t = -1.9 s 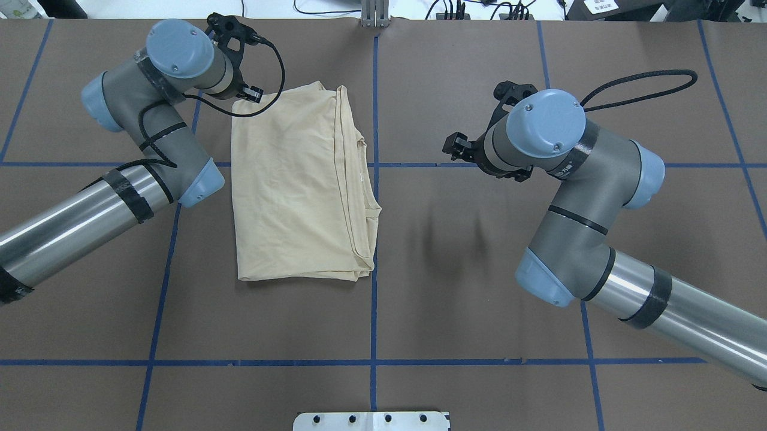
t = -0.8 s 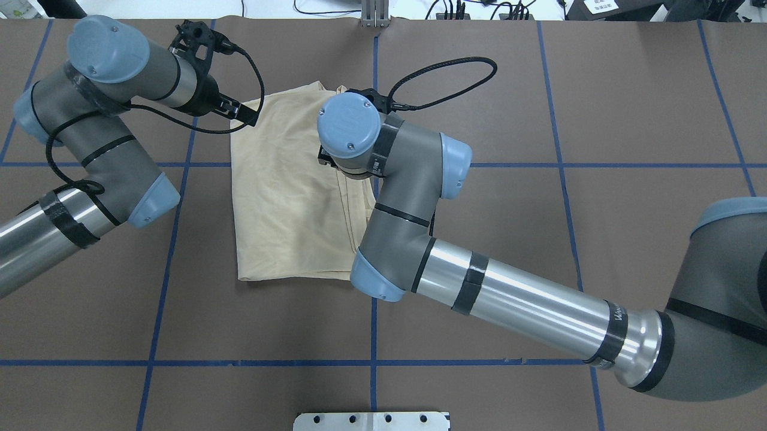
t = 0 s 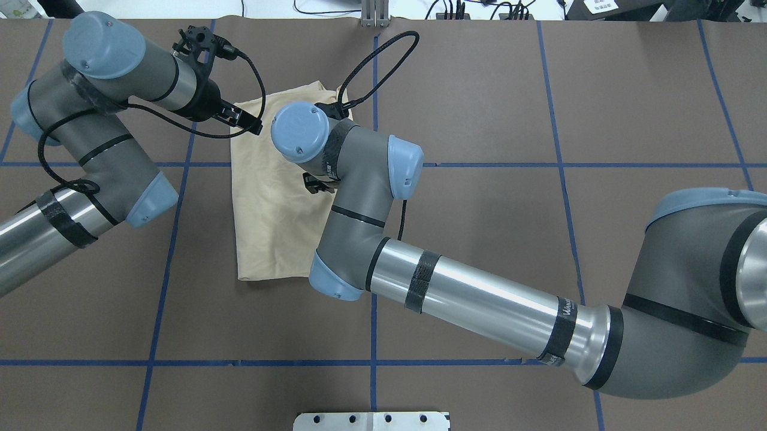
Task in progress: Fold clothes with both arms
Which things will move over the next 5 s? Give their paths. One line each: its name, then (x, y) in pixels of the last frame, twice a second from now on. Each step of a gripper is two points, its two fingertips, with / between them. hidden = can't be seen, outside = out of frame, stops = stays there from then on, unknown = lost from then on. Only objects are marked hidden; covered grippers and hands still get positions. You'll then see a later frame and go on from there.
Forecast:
robot's left gripper: (223, 114)/(259, 130) (223, 114)/(259, 131) (223, 114)/(259, 130) (223, 114)/(259, 130) (221, 115)/(257, 131) (212, 126)/(249, 139) (223, 210)/(263, 213) (234, 255)/(273, 255) (241, 259)/(264, 259) (243, 263)/(265, 263) (246, 265)/(263, 266)
robot's right gripper: (334, 188)/(374, 177) (339, 194)/(378, 180) (348, 193)/(385, 177) (371, 190)/(407, 171) (398, 187)/(435, 167) (382, 174)/(425, 167) (395, 175)/(439, 181) (396, 175)/(441, 182) stops

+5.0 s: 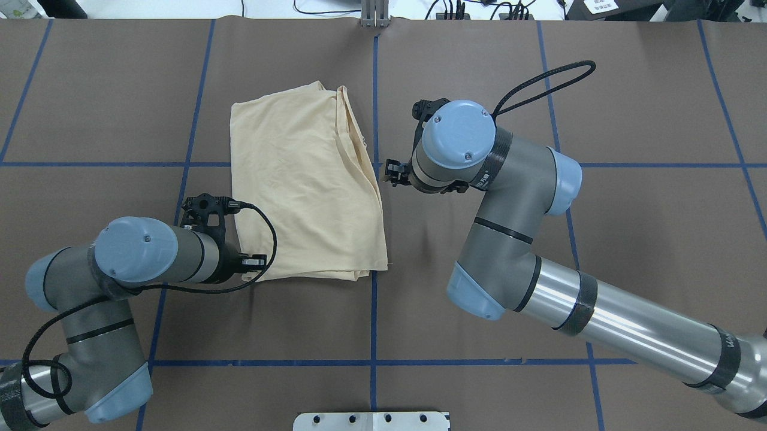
cream cloth garment: (306, 187) (306, 187) (306, 187) (306, 187) (306, 187) (306, 187) (306, 187) (305, 187) (304, 188) (308, 201) (341, 260)
robot's left gripper: (247, 266)/(262, 266) (254, 266)/(255, 266) (255, 266)/(256, 266) (256, 266)/(256, 266) (256, 266)/(257, 266) (257, 266)/(257, 266) (257, 266)/(258, 266) (258, 265)/(258, 265) (259, 265)/(260, 265) (269, 274)/(270, 274) (287, 324)/(287, 324)
robot's right gripper: (396, 182)/(440, 188) (379, 198)/(423, 210) (364, 215)/(402, 238) (345, 223)/(376, 251) (342, 239)/(370, 266) (343, 243)/(367, 267) (339, 242)/(362, 265) (342, 247)/(352, 258) (344, 251)/(345, 253) (356, 263)/(357, 265) (375, 332)/(377, 334)

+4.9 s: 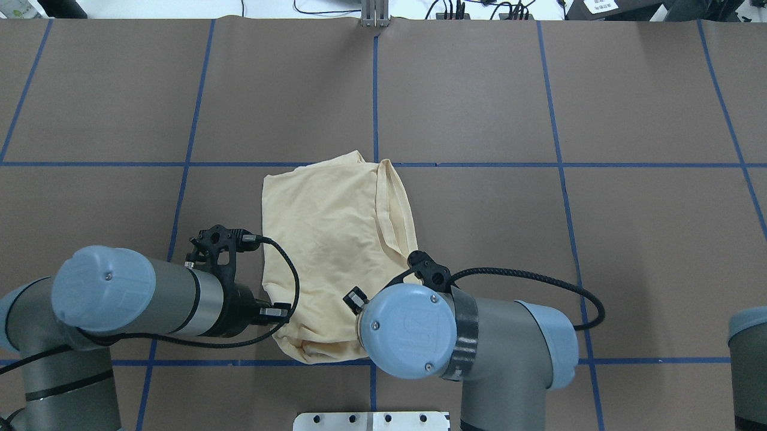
cream cloth garment: (340, 257) (341, 267) (340, 254) (338, 238) (337, 227) (337, 222) (339, 220) stops
robot's left gripper: (285, 313)/(286, 313) (286, 345)/(287, 345) (297, 310)/(297, 310) (292, 237)/(293, 237) (284, 196)/(285, 196) (278, 186)/(279, 186) (268, 167)/(281, 169) (209, 129)/(250, 145) (201, 124)/(241, 141) stops
robot's right gripper: (372, 321)/(374, 323) (386, 313)/(388, 315) (386, 245)/(387, 247) (371, 202)/(372, 204) (373, 192)/(374, 193) (375, 187)/(377, 188) (368, 160)/(388, 172) (328, 167)/(370, 191) (325, 220)/(369, 228) (341, 199)/(382, 200) (355, 138)/(397, 139)

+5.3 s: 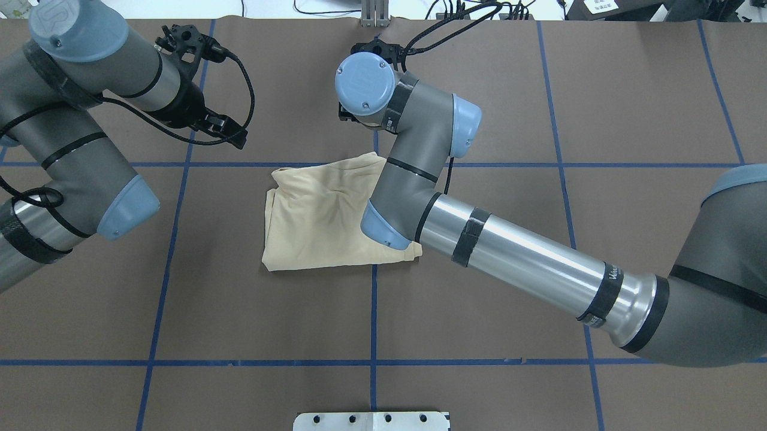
robot's left gripper: (201, 127)/(241, 144) (185, 136)/(225, 153) (133, 149)/(175, 165) (61, 127)/(109, 139) outside/(33, 129) outside outside outside outside stops
robot's right gripper: (362, 118)/(403, 120) (406, 108)/(450, 112) (531, 115)/(579, 112) (714, 138)/(763, 128) outside outside outside stops

